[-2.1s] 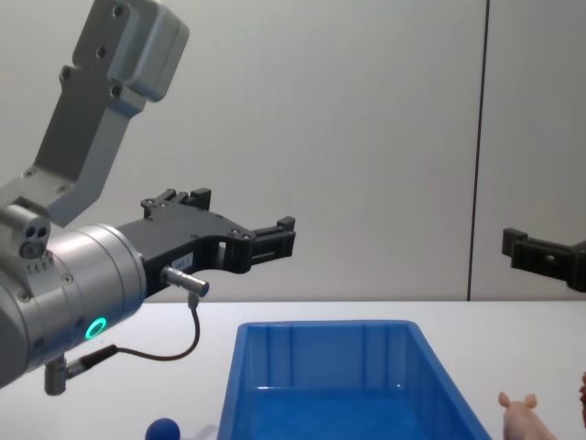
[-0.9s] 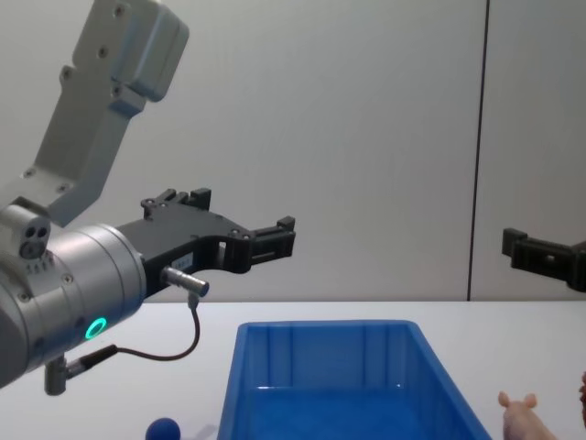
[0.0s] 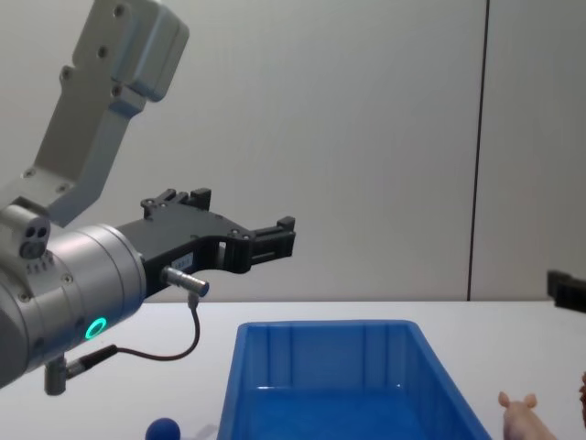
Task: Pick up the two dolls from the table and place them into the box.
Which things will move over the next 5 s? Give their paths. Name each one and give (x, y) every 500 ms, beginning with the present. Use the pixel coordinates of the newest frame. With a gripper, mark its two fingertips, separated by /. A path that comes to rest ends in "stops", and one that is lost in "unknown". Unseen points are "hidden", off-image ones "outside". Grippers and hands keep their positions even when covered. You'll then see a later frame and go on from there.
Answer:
brown toy lion: (584, 403) (584, 403) (584, 403) (584, 403) (572, 389) (518, 335) (464, 280) (368, 326) (298, 410) stops
robot's right gripper: (549, 284)/outside (577, 351)/outside (578, 415)/outside outside outside (558, 346)/outside (465, 288)/(490, 285) (356, 285)/(384, 281) (317, 289)/(376, 282) (363, 288)/(432, 279) (440, 301)/(516, 289)

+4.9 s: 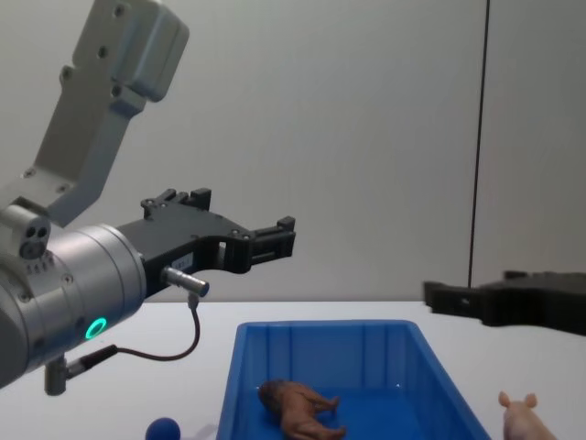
pink toy pig: (527, 428) (527, 428) (527, 428) (527, 428) (528, 429) (527, 404) (491, 339) (426, 293) (363, 417) (371, 420) (373, 421)
robot's right gripper: (427, 295)/(501, 284) (479, 340)/(560, 324) (489, 406)/(570, 386) outside/(552, 420) outside/(541, 436) (517, 437)/(548, 428) (482, 353)/(512, 345) (404, 297)/(432, 290) (355, 305)/(404, 292) (376, 301)/(448, 287) (430, 298)/(506, 287)

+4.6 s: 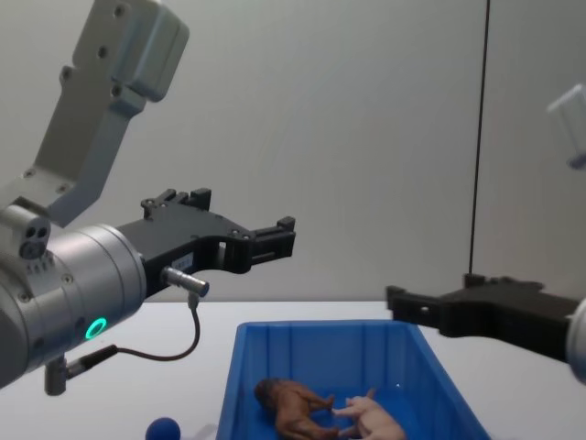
blue pawn-shaped toy: (163, 436) (163, 436) (163, 436) (163, 436) (163, 436) (163, 436) (163, 436) (163, 436) (160, 432) (163, 385) (216, 343)
robot's left gripper: (205, 201)/(283, 230) (206, 201)/(283, 230) (180, 216)/(259, 242) (127, 265)/(208, 288) (99, 321)/(179, 342) (103, 371)/(180, 392) (114, 401)/(187, 424) (137, 419)/(189, 438) (152, 425)/(173, 434) (158, 375)/(174, 381) (202, 283)/(214, 287)
robot's right gripper: (389, 299)/(461, 286) (436, 298)/(513, 287) (451, 297)/(529, 288) (456, 298)/(534, 288) stops

